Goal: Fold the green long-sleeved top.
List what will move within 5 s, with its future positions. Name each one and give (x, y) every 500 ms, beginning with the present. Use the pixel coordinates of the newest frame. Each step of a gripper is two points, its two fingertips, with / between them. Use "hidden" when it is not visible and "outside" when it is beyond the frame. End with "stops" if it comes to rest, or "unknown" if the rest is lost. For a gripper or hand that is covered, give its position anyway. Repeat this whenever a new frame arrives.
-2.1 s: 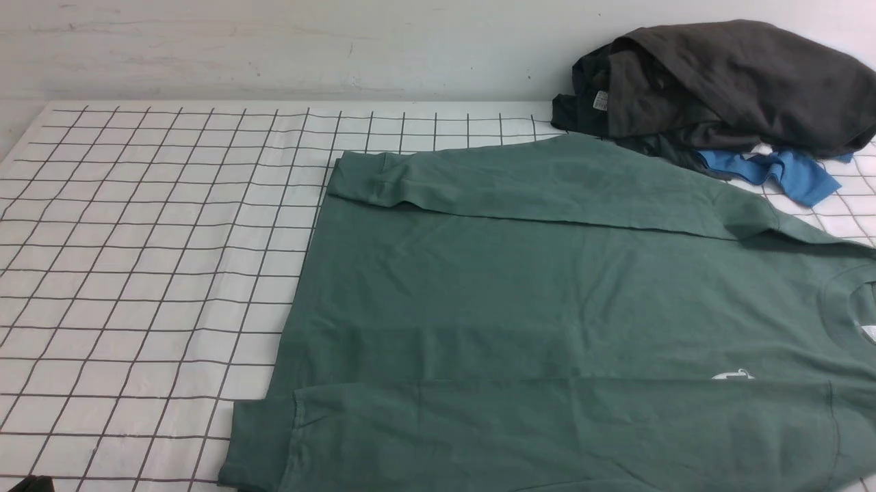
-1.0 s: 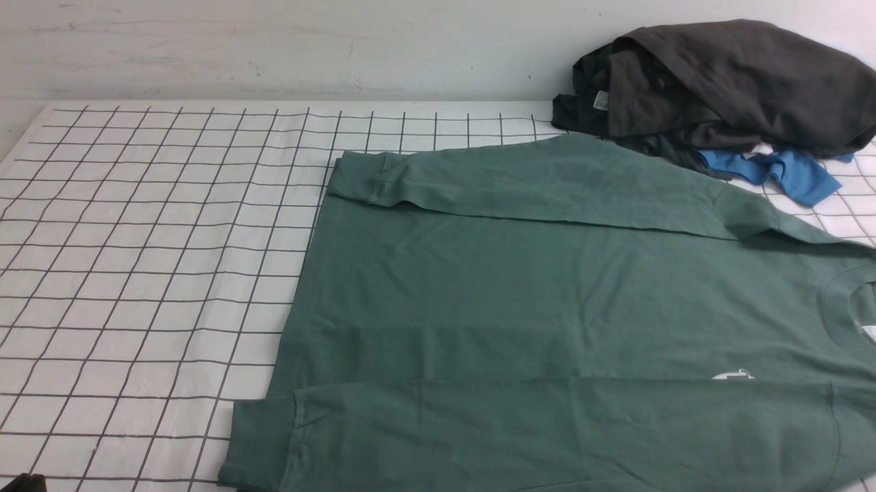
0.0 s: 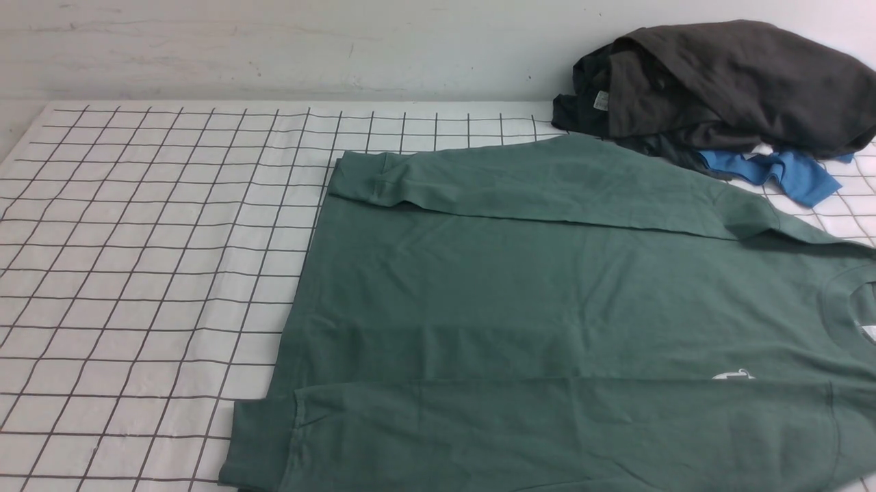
robot's left gripper: outside (174, 364)/(187, 367) (227, 415)/(261, 425) (257, 383)/(258, 383) (290, 229)/(291, 229) (314, 171)/(349, 177) (354, 178)/(358, 179) (323, 123)/(325, 123) (283, 213)/(318, 222) (273, 489)/outside outside
robot's right gripper: outside outside (807, 416)/(808, 416) (803, 398)/(803, 398) (800, 387)/(801, 387) (790, 374)/(791, 374) (790, 376)/(790, 376) (790, 378)/(791, 378) (787, 381)/(788, 381) (753, 391)/(753, 390) (740, 405)/(741, 405)

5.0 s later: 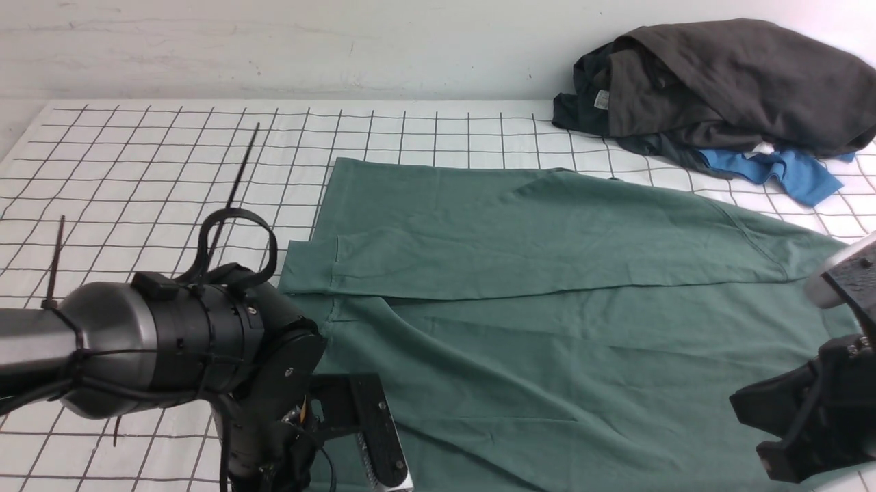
green long-sleeved top: (572, 342) (578, 339) (579, 338) (580, 336) (582, 335) (582, 335) (582, 335) (575, 302) (564, 250) (569, 241) (569, 239)
robot's left gripper: outside (267, 438)/(267, 439) (247, 425)/(247, 427) (255, 421)/(255, 422) (259, 423)/(260, 424) (268, 428)/(269, 429) (269, 429)/(269, 430) (283, 425)/(284, 426) (312, 131)/(313, 131) (317, 112)/(339, 118) (313, 150)/(339, 157)
robot's right gripper: (740, 405)/(741, 405) (799, 398)/(804, 388) (862, 478)/(870, 435) (869, 476)/outside (866, 482)/(867, 467) (866, 449)/(867, 444) outside/(855, 453) (832, 463)/(832, 459) (807, 259)/(808, 258) (732, 200)/(750, 194) (621, 218)/(623, 217)

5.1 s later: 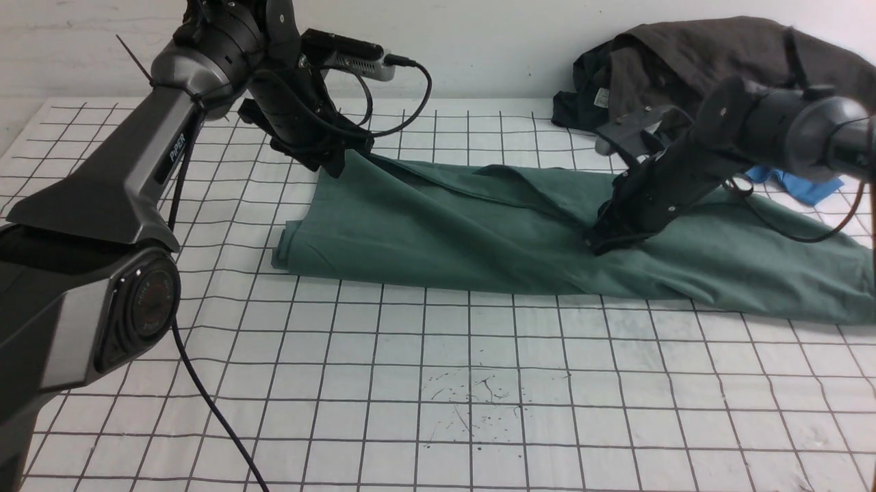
robot's left gripper: (322, 162)/(341, 168) (328, 196)/(338, 199) (326, 193)/(339, 196) (289, 202)/(324, 211) (336, 204)/(337, 204) (317, 188)/(339, 194) (323, 207)/(346, 208) (329, 144)/(330, 144) (301, 245)/(302, 245) (277, 196)/(309, 204) (281, 202)/(313, 206)
robot's right gripper: (595, 242)/(596, 241) (606, 127)/(610, 127) (536, 193)/(541, 193) (584, 121)/(589, 121) (609, 188)/(615, 188) (619, 172)/(625, 171) (619, 172)/(625, 172) (618, 179)/(624, 179) (618, 185)/(624, 184) (652, 199)/(658, 197) (649, 198)/(654, 197)

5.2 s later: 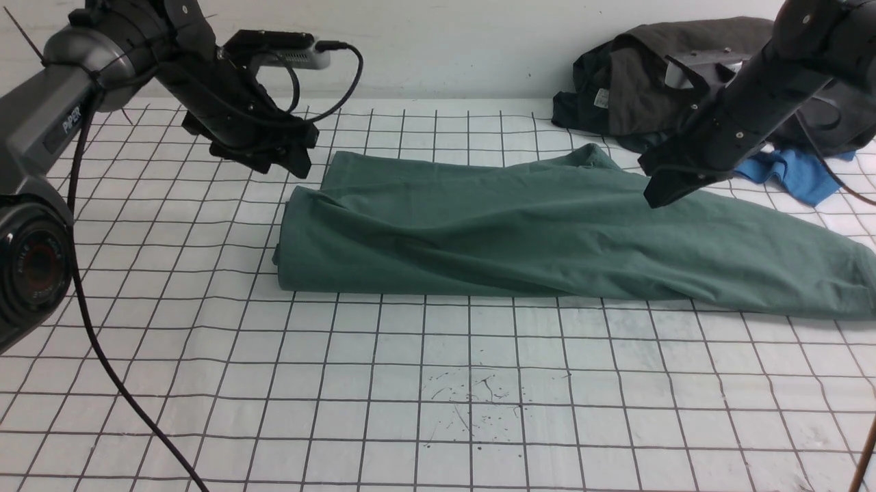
green long-sleeved top: (565, 234) (564, 233) (564, 232) (564, 232) (563, 233) (569, 233) (590, 232) (579, 227) (525, 228) (494, 237) (493, 236)
robot's left gripper: (276, 167)/(308, 171) (309, 203)/(323, 206) (319, 130)/(320, 131) (311, 140)/(343, 144) (329, 256)/(330, 257) (228, 151)/(228, 151) (153, 149)/(153, 149) (66, 440)/(66, 440) (112, 430)/(112, 430) (113, 430)/(114, 430) (125, 423)/(125, 423)
robot's right gripper: (644, 200)/(650, 199) (634, 212)/(639, 211) (634, 212)/(640, 211) (687, 177)/(694, 176) (861, 279)/(870, 279) (874, 264)/outside (849, 288)/(861, 291) outside (431, 143)/(435, 144) (350, 151)/(381, 149) (400, 233)/(402, 232)

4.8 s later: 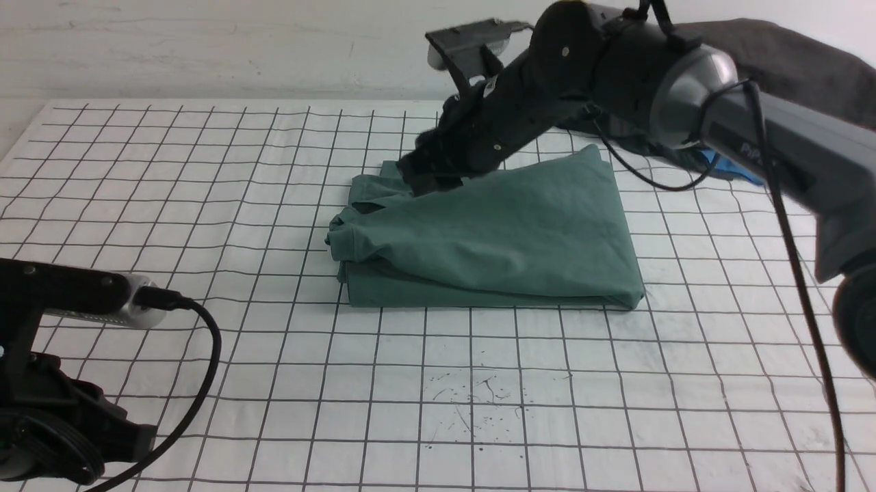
robot's left gripper: (116, 427)/(116, 427) (144, 418)/(144, 418) (52, 377)/(52, 377) (28, 407)/(28, 407) (38, 418)/(38, 418) (41, 420)/(41, 420) (42, 422)/(42, 422) (45, 425)/(45, 425) (50, 460)/(50, 460) outside outside
robot's right gripper: (406, 182)/(425, 174) (336, 254)/(336, 254) (549, 24)/(549, 24) (720, 292)/(720, 292) (749, 468)/(749, 468) (874, 422)/(874, 422) outside stops

